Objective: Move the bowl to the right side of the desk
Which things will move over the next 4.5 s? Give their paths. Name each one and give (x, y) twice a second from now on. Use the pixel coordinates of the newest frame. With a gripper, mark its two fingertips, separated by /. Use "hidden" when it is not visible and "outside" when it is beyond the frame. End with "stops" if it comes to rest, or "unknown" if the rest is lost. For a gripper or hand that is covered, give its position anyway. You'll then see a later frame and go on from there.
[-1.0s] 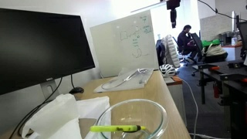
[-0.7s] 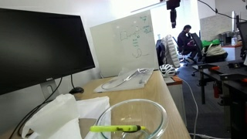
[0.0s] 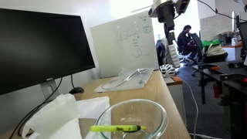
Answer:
clear glass bowl: (132, 122) (132, 122) (132, 122) (132, 122) (132, 121) (131, 119) (126, 101) (129, 87) (131, 87) (132, 88)
yellow highlighter: (117, 128) (117, 128) (117, 128) (117, 128) (121, 128) (128, 126) (117, 102) (120, 86) (123, 87) (125, 89)
gripper: (170, 45)/(173, 41) (162, 71)/(165, 70) (154, 96)/(155, 100) (145, 108)/(145, 113) (144, 114)/(144, 117) (138, 112)/(138, 113) (133, 96)/(132, 96) (136, 82)/(135, 82) (140, 86)/(139, 86) (138, 83)/(135, 83)

